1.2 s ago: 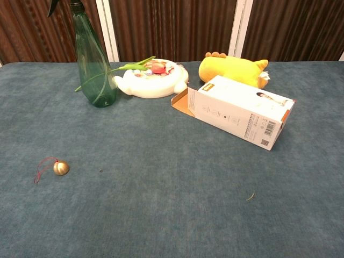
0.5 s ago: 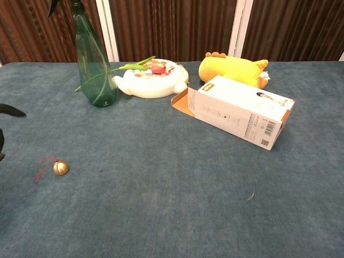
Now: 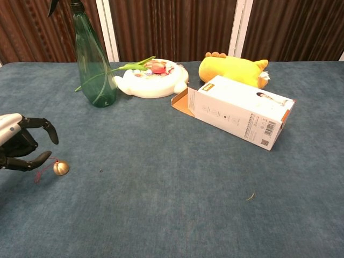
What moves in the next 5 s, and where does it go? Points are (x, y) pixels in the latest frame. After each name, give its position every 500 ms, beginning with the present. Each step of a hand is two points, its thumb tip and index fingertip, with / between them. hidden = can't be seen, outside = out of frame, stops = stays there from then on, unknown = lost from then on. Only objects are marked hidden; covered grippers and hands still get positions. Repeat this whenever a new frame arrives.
small brass bell with red string: (60, 168) (60, 168) (60, 168) (60, 168) (61, 168) (61, 168) (61, 163) (60, 152) (57, 148) (55, 151) (57, 160)
left robot hand: (51, 153)/(57, 144) (56, 161)/(61, 154) (56, 165)/(60, 159) (57, 165)/(59, 160) (57, 164)/(58, 160) (58, 164)/(58, 160) (58, 158)/(56, 156) (55, 148)/(53, 145) (52, 143)/(50, 141) (51, 145)/(48, 143) (51, 155)/(53, 145)

